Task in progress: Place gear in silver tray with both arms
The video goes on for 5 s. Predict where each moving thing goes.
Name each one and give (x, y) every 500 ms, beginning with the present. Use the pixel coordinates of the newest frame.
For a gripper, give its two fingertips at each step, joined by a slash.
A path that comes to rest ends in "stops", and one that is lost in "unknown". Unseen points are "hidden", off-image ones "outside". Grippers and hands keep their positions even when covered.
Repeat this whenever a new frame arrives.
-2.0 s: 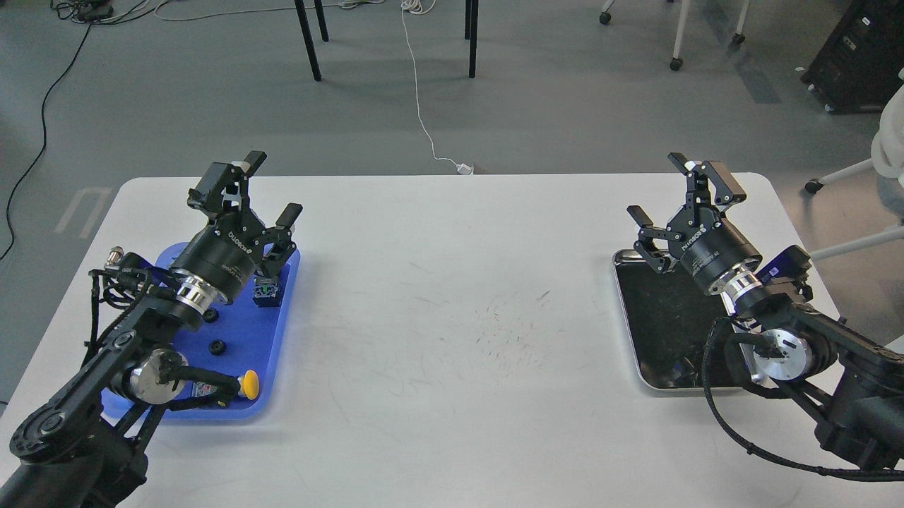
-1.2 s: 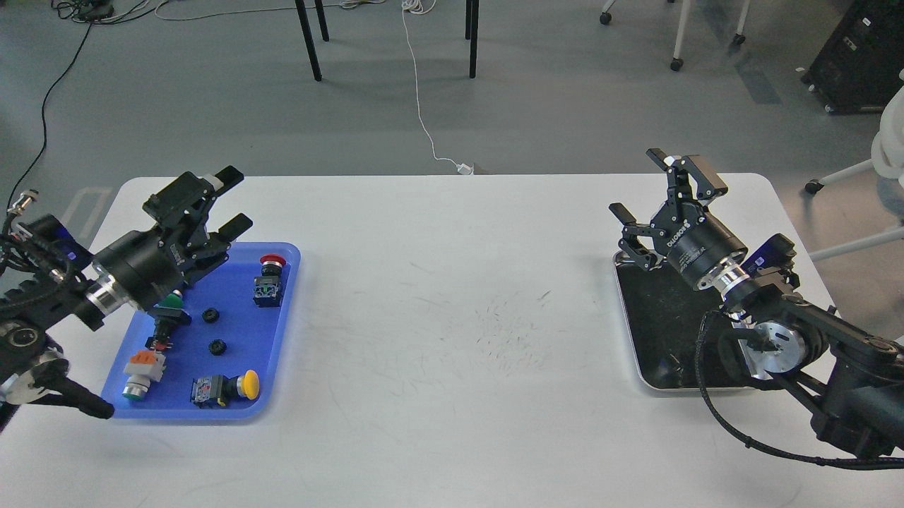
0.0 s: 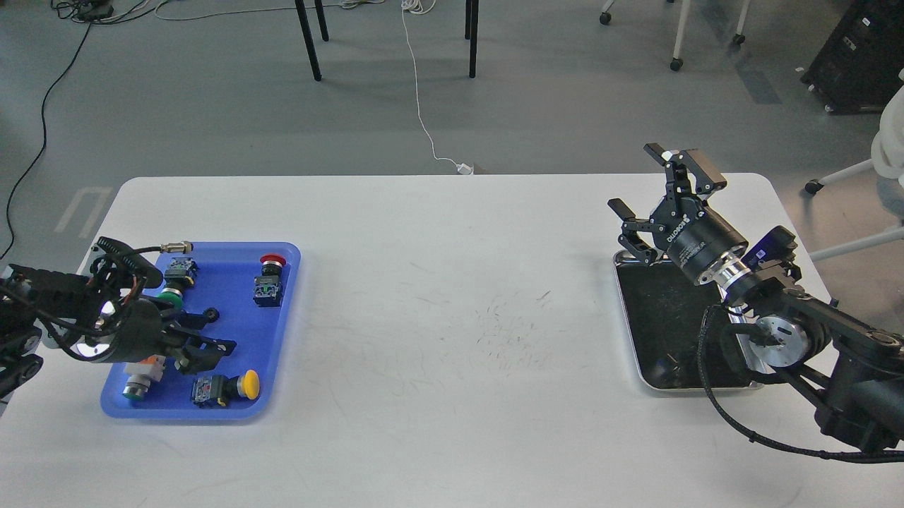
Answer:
small black gear: (218, 347) (218, 347) (222, 347) (243, 329) (400, 272) (502, 342) (502, 354) (498, 356) hidden (497, 357) (497, 357)
robot's left gripper: (233, 346)/(209, 327) (230, 348)/(208, 331) (222, 346)/(217, 342) (244, 293)/(239, 290) (428, 294)/(425, 287) (514, 343)/(512, 336) (513, 356)/(509, 343) (510, 377)/(496, 331) (530, 270)/(497, 250) (299, 122)/(319, 168) (245, 137)/(275, 183)
robot's right gripper: (648, 146)/(613, 197) (651, 142)/(616, 192) (652, 141)/(617, 192) (652, 132)/(616, 184) (644, 15)/(604, 79) outside/(591, 63) (621, 11)/(587, 77) (625, 14)/(592, 79) (646, 53)/(623, 115) (552, 235)/(585, 240) (491, 345)/(519, 309)

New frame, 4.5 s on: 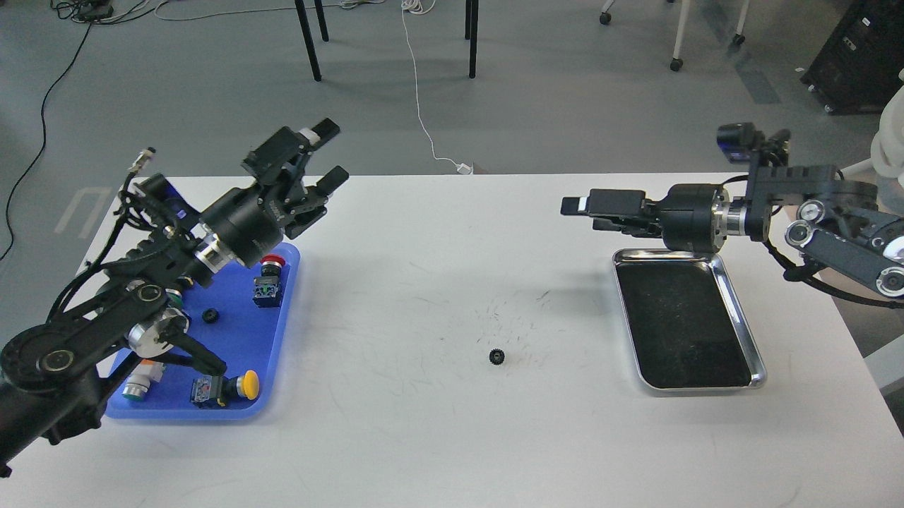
small black gear: (497, 357) (497, 357) (497, 357) (497, 357) (495, 356) (499, 340) (591, 269) (686, 282) (666, 296) stops
robot's left gripper: (309, 122)/(327, 168) (245, 137)/(275, 183) (245, 136)/(275, 182) (243, 134)/(274, 180) (243, 133)/(274, 179) (237, 128)/(269, 174) (246, 132)/(278, 178) (254, 136)/(286, 182) (254, 136)/(285, 182) (249, 134)/(280, 180) (259, 149)/(277, 192)
robot's right gripper: (555, 224)/(588, 233) (493, 341)/(522, 306) (492, 371)/(506, 333) (487, 375)/(497, 344) (488, 364)/(492, 352) (493, 335)/(496, 326) (602, 267)/(607, 259) (684, 286)/(691, 280) (649, 306)/(680, 279) (602, 181)/(639, 188) (622, 109)/(595, 164)

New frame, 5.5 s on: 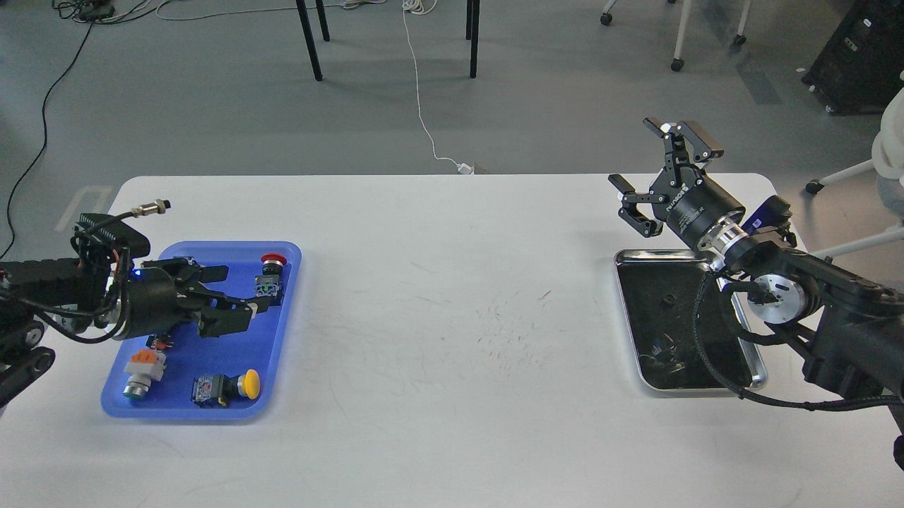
small black gear: hidden hidden hidden (215, 316) (253, 307) (374, 280) (485, 317) (489, 322) (469, 323) hidden (466, 323)
robot's left gripper: (261, 305)/(223, 277) (243, 317)/(213, 290) (238, 323)/(214, 302) (226, 319)/(217, 312) (228, 298)/(221, 290) (369, 265)/(364, 255) (509, 328)/(506, 316) (497, 328)/(493, 316) (480, 344)/(467, 301) (520, 278)/(489, 246) (238, 94)/(268, 145)
robot's right gripper: (647, 122)/(614, 174) (647, 124)/(615, 176) (647, 121)/(615, 173) (644, 120)/(611, 172) (646, 118)/(613, 170) (653, 78)/(618, 133) (601, 13)/(578, 79) (580, 29)/(565, 93) (579, 34)/(564, 96) (576, 112)/(585, 160) (509, 231)/(549, 223)

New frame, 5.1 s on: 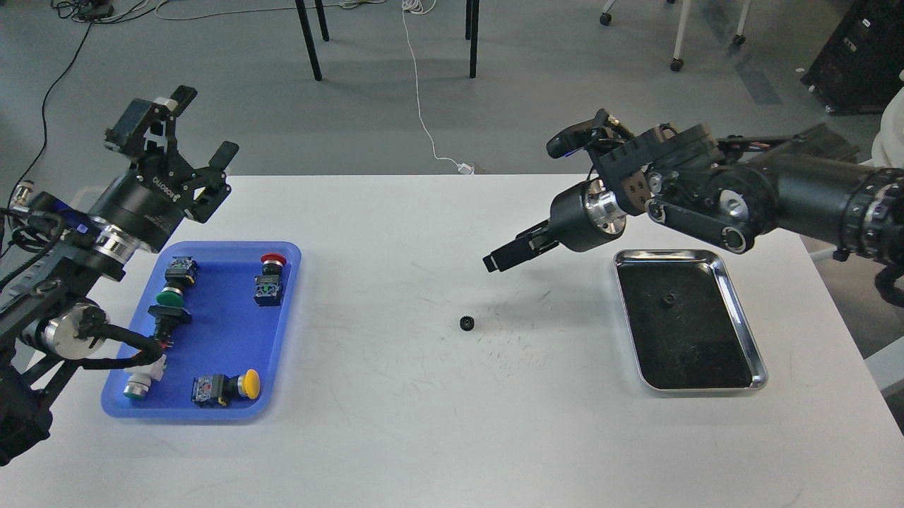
small black gear: (466, 323) (466, 323) (466, 323) (466, 323) (466, 323) (466, 323) (466, 323) (466, 320) (465, 305) (466, 264) (596, 278)
robot's left gripper: (182, 94)/(227, 145) (154, 112)/(203, 160) (161, 112)/(210, 160) (161, 118)/(210, 166) (162, 120)/(211, 168) (156, 122)/(206, 170) (148, 120)/(200, 167) (146, 124)/(197, 171) (148, 126)/(199, 173) (157, 130)/(208, 177) (177, 131)/(226, 178)
robot's right gripper: (488, 268)/(527, 245) (499, 318)/(527, 282) (464, 334)/(488, 299) (463, 334)/(482, 305) (457, 341)/(476, 312) (459, 335)/(476, 311) (463, 329)/(471, 317) (466, 328)/(471, 321) (463, 308)/(468, 302) (447, 271)/(452, 264) (630, 277)/(635, 269)

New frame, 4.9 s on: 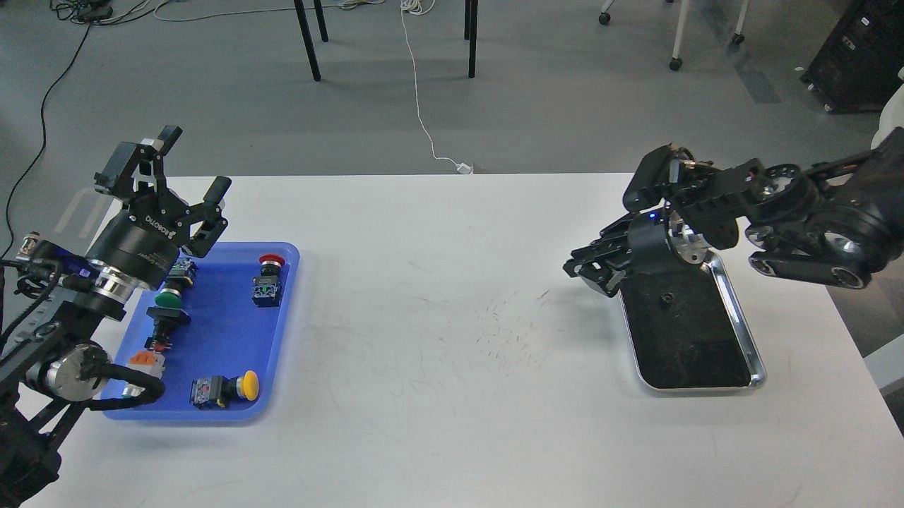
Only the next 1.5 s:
small black gear: (573, 267) (688, 327) (690, 343) (692, 343)
robot's right gripper: (592, 271)/(596, 263) (684, 332)/(692, 322) (679, 356)/(708, 320) (585, 193)/(620, 196)

